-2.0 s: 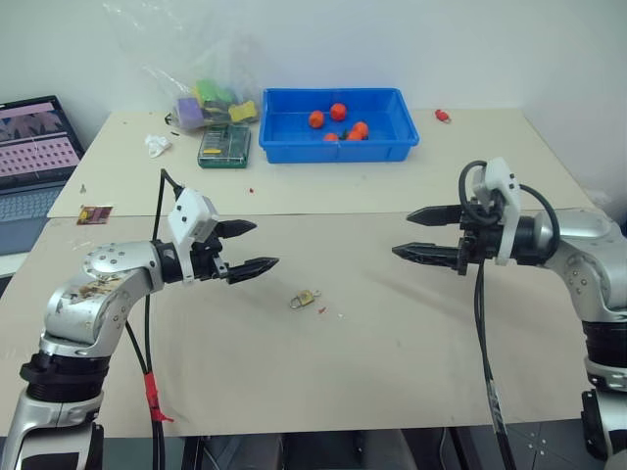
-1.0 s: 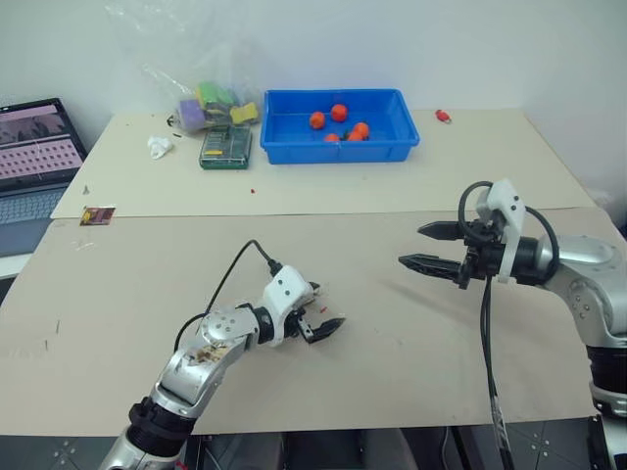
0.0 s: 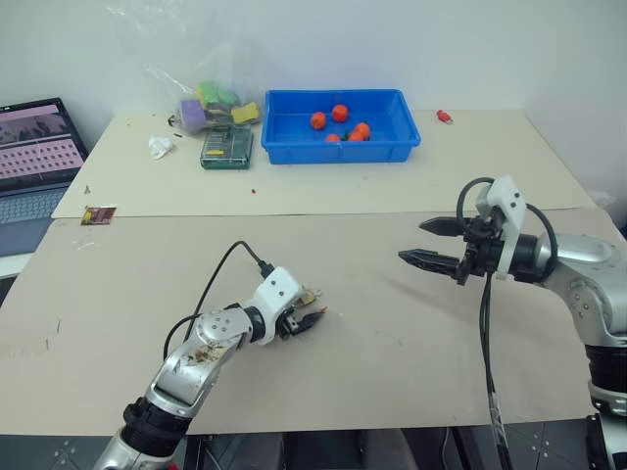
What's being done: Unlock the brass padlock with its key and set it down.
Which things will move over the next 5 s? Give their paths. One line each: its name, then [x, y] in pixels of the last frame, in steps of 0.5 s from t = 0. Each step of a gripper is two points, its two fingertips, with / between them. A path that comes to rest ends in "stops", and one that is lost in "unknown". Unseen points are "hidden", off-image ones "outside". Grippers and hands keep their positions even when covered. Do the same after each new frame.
brass padlock: [303, 300] [300, 293] [293, 284] [310, 303] [317, 298] [317, 296] [316, 297] [316, 298] [316, 296] [315, 288] [316, 285]
small silver key: [316, 294] [315, 288] [309, 281] [327, 301] [335, 296] [335, 293] [334, 295] [334, 296] [333, 295] [332, 288] [333, 285]
left gripper: [302, 288]/[324, 312] [303, 286]/[311, 298] [299, 275]/[300, 287] [316, 291]/[317, 305] [323, 287]/[324, 301] [323, 285]/[324, 299] [322, 286]/[323, 300] [322, 287]/[323, 301] [322, 285]/[323, 299] [322, 279]/[321, 289] [324, 275]/[322, 287]
right gripper: [418, 225]/[398, 254] [401, 232]/[382, 259] [378, 240]/[362, 265] [355, 278]/[343, 305] [342, 292]/[333, 307] [340, 290]/[335, 298] [339, 290]/[335, 298] [336, 291]/[333, 297] [334, 289]/[332, 292] [333, 282]/[331, 284] [337, 273]/[333, 277]

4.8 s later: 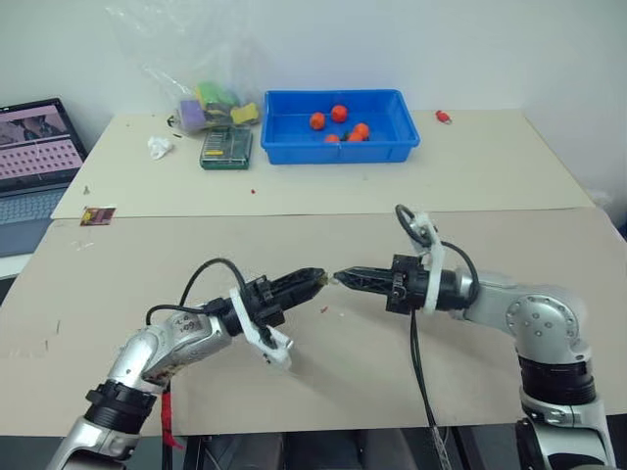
brass padlock: [316, 281] [316, 291] [316, 305] [316, 299] [316, 293] [316, 291] [315, 291] [323, 286] [329, 285] [331, 289] [335, 288]
small silver key: [333, 281] [333, 291] [333, 303] [334, 296] [336, 290] hidden hidden hidden hidden hidden hidden
left gripper: [324, 271]/[322, 282] [323, 282]/[322, 294] [321, 294]/[323, 307] [323, 288]/[324, 303] [325, 282]/[324, 298] [328, 280]/[327, 298] [319, 267]/[325, 303] [296, 255]/[312, 292] [303, 263]/[313, 282] [327, 277]/[324, 281] [327, 282]/[325, 286]
right gripper: [335, 274]/[333, 276] [339, 271]/[333, 279] [344, 263]/[334, 276] [335, 272]/[325, 286] [326, 281]/[317, 295] [321, 285]/[315, 295] [318, 286]/[314, 293] [325, 282]/[321, 289] [332, 282]/[329, 288] [335, 284]/[332, 291] [339, 283]/[335, 290]

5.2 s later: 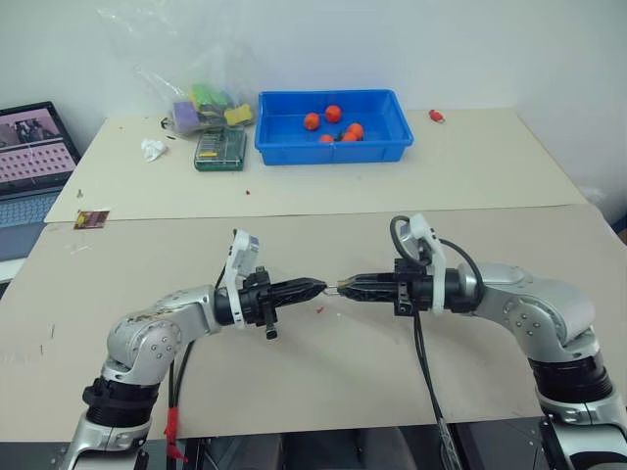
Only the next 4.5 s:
brass padlock: [336, 288] [339, 287] [338, 288] [336, 294] [338, 287] [359, 284] [358, 282] [346, 291] stops
left gripper: [326, 284]/[325, 288] [326, 288]/[326, 291] [326, 285]/[326, 288] [328, 285]/[327, 289] [329, 286]/[327, 290] [325, 290]/[327, 295] [302, 288]/[316, 318] [289, 278]/[306, 324] [292, 280]/[310, 325] [304, 269]/[321, 312]
right gripper: [340, 283]/[336, 290] [341, 283]/[337, 290] [340, 285]/[336, 292] [336, 290]/[332, 299] [337, 280]/[333, 288] [358, 276]/[354, 284] [356, 274]/[352, 281] [341, 282]/[338, 287] [344, 280]/[341, 286] [425, 262]/[411, 276]

